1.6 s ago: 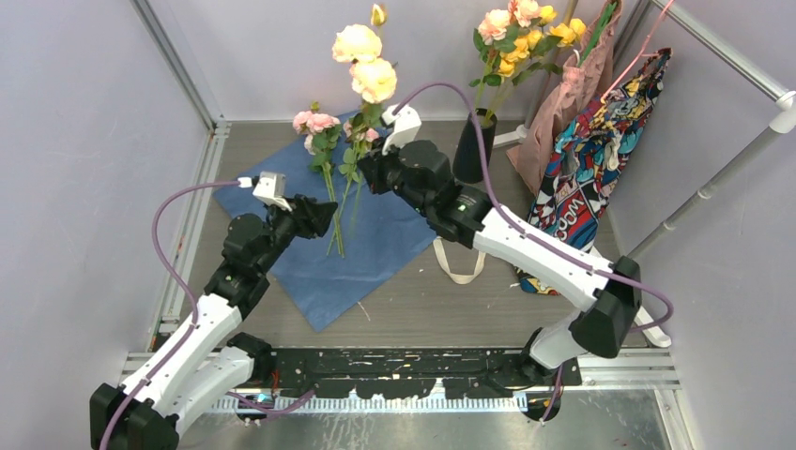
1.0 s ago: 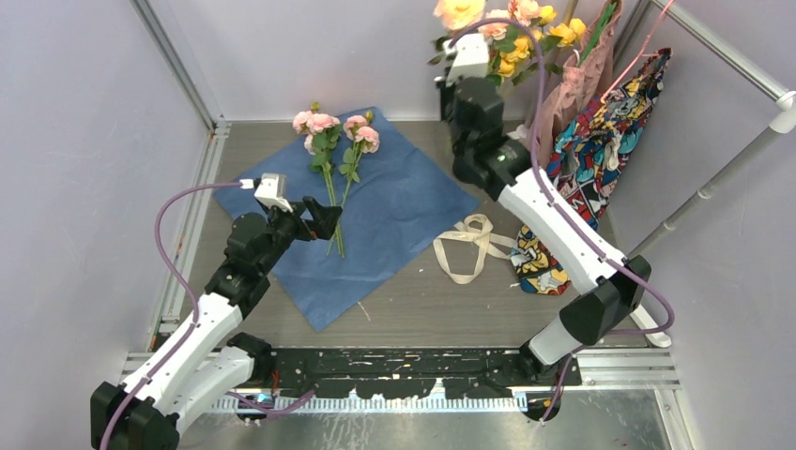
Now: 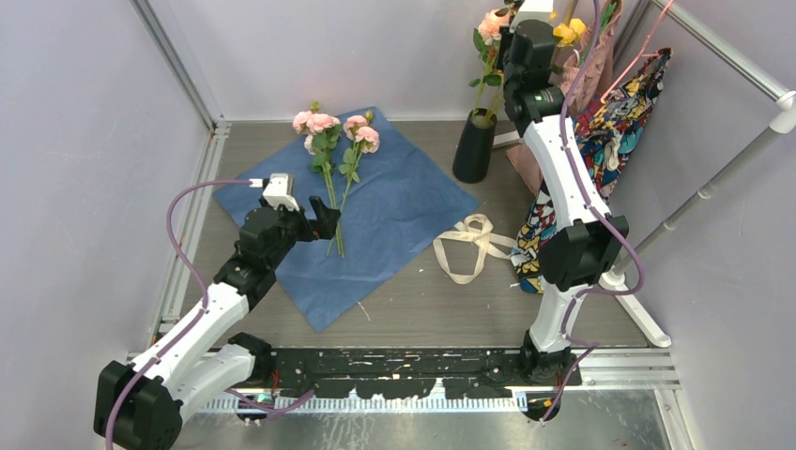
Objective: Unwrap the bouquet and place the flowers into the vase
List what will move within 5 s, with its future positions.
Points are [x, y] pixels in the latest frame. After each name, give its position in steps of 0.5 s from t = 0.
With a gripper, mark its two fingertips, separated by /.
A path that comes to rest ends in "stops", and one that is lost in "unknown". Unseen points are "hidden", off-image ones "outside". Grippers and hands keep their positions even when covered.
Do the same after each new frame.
robot's left gripper: [305, 209]/[338, 210] [306, 210]/[339, 211] [306, 210]/[339, 211] [306, 210]/[339, 211] [305, 213]/[339, 212] [315, 215]/[348, 208] [323, 201]/[346, 194] [335, 193]/[353, 187] [341, 192]/[351, 190] [347, 199]/[348, 199] [364, 167]/[365, 167]
robot's right gripper: [514, 41]/[515, 41] [514, 45]/[514, 45] [516, 36]/[517, 36] [500, 80]/[502, 80] [482, 78]/[514, 80] [511, 53]/[548, 59] [495, 81]/[522, 86] [485, 93]/[511, 97] [483, 98]/[507, 102] [461, 107]/[486, 109] [388, 142]/[413, 136]

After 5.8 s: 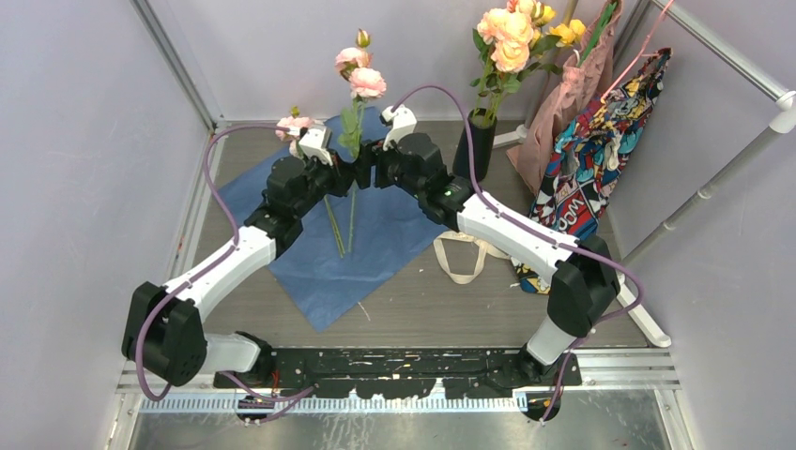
pink rose stem: [358, 114] [364, 114] [369, 113] [361, 116] [362, 113] [415, 68] [466, 41] [488, 48] [489, 47] [482, 45] [479, 46]
robot's left gripper: [360, 166]/[360, 166] [358, 164]/[359, 165] [367, 169]/[367, 170] [364, 173]/[365, 173] [358, 172]/[372, 178] [343, 189]/[372, 200] [338, 199]/[368, 209] [339, 202]/[369, 211] [339, 203]/[369, 212] [338, 207]/[368, 214] [324, 201]/[348, 196]
robot's right gripper: [353, 165]/[378, 157] [354, 162]/[379, 154] [365, 141]/[391, 134] [358, 149]/[376, 145] [363, 148]/[363, 148] [407, 76]/[408, 76] [476, 2]/[476, 2] [502, 10]/[502, 10] [487, 42]/[488, 42] [472, 56]/[505, 53] [484, 36]/[520, 32]

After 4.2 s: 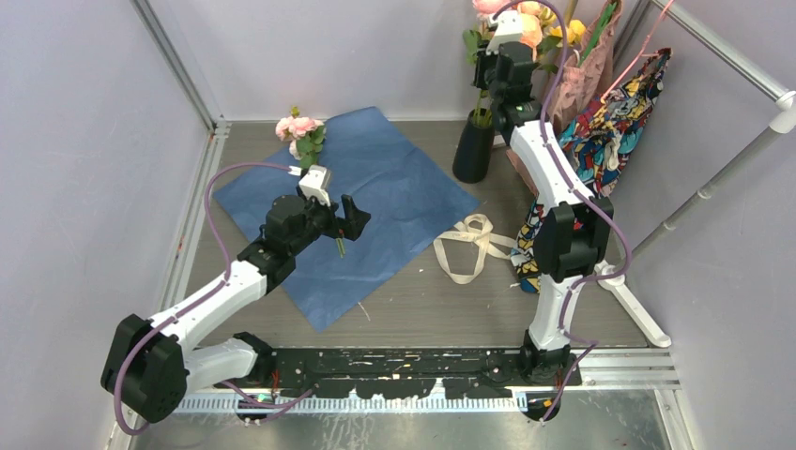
pink rose stem: [311, 155] [311, 155] [311, 155] [311, 155] [311, 155] [311, 156] [310, 156] [315, 149] [320, 143] [322, 134] [312, 124]
pale pink rose stem: [303, 160] [303, 160] [303, 160] [302, 160] [301, 160] [303, 161] [305, 163] [315, 172] [324, 181] [332, 186] [333, 186]
robot's left gripper: [339, 205]/[369, 214] [336, 207]/[366, 209] [322, 197]/[338, 192] [325, 188]/[337, 184] [308, 188]/[320, 182] [315, 196]/[324, 192] [320, 193]/[320, 192] [323, 190]/[324, 190] [326, 178]/[327, 177] stops
robot's right gripper: [480, 61]/[490, 60] [481, 39]/[516, 36] [465, 44]/[501, 37] [425, 100]/[455, 91] [418, 114]/[446, 107] [416, 116]/[443, 110] [412, 119]/[439, 113] [384, 140]/[409, 132] [341, 162]/[365, 152] [309, 165]/[333, 154] [313, 168]/[319, 165]

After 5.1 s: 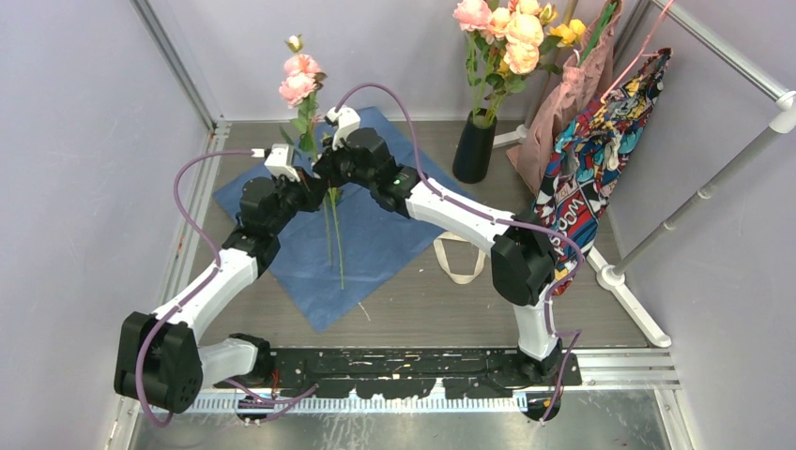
pink rose stem: [310, 122] [317, 117] [379, 53] [432, 50] [479, 52] [481, 47] [487, 47] stops
robot's left gripper: [327, 181]/[328, 181] [315, 179]/[340, 181] [316, 200]/[341, 202] [313, 203]/[339, 203] [313, 205]/[339, 205] [312, 207]/[338, 207] [311, 211]/[337, 210] [314, 212]/[334, 208] [324, 222]/[338, 219] [333, 234]/[341, 232] [339, 232]/[340, 232]
robot's right gripper: [315, 168]/[316, 168] [327, 163]/[328, 162] [387, 90]/[388, 90] [458, 5]/[459, 5] [485, 8]/[487, 8] [481, 54]/[482, 54] [467, 59]/[497, 56] [489, 31]/[525, 28] [454, 49]/[487, 43] [432, 73]/[463, 65] [425, 84]/[455, 76]

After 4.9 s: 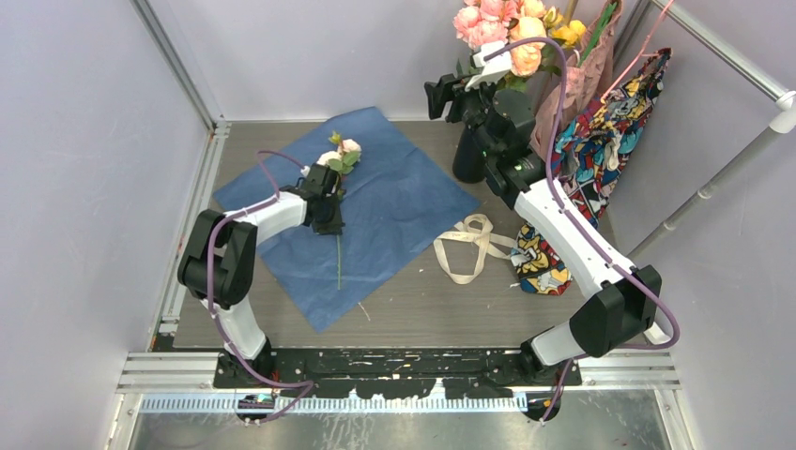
pale pink rose stem: [340, 186] [341, 156] [332, 125] [329, 121] [318, 123] [316, 123] [333, 121] [344, 108] [403, 66] [473, 41] [493, 46]
robot's left gripper: [339, 232]/[339, 232] [340, 211]/[341, 211] [333, 196]/[334, 197] [331, 196]/[332, 196] [331, 201]/[332, 201] [334, 202]/[335, 202] [343, 202]/[344, 203] [335, 201]/[348, 202] [291, 221]/[324, 218] stops
robot's right gripper: [426, 84]/[457, 76] [388, 106]/[416, 97] [333, 163]/[359, 151] [319, 180]/[343, 168] [320, 178]/[322, 177] [323, 182]/[325, 181] [334, 185]/[336, 184] [340, 181]/[342, 180] [403, 98]/[405, 97] [479, 43]/[481, 43] [495, 44]/[497, 44]

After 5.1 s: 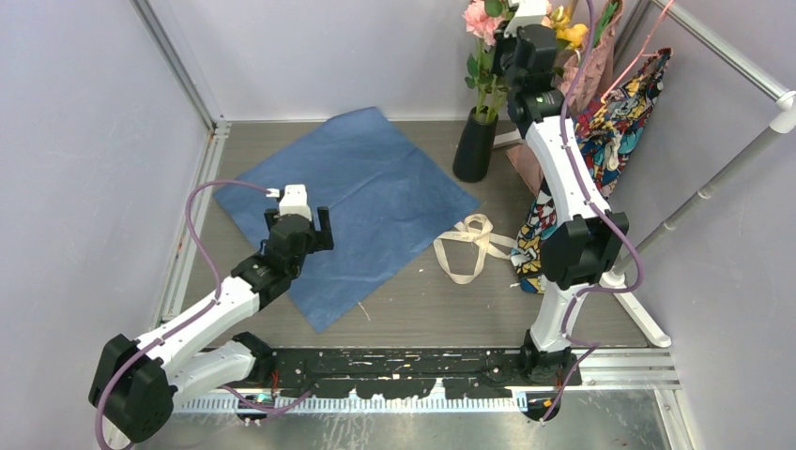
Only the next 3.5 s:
pale pink rose stem: [496, 47] [491, 44] [484, 52] [484, 64] [485, 74] stops
robot's left gripper: [294, 226]/[327, 224] [293, 225]/[326, 224] [293, 225]/[326, 223] [295, 225]/[328, 223] [295, 227]/[329, 225] [300, 229]/[336, 227] [309, 226]/[344, 225] [308, 235]/[342, 235]
robot's right gripper: [496, 45]/[498, 44] [484, 71]/[486, 71] [466, 81]/[491, 80] [467, 71]/[499, 69] [481, 46]/[524, 44] [463, 53]/[505, 44] [390, 122]/[424, 107] [383, 197]/[414, 184]

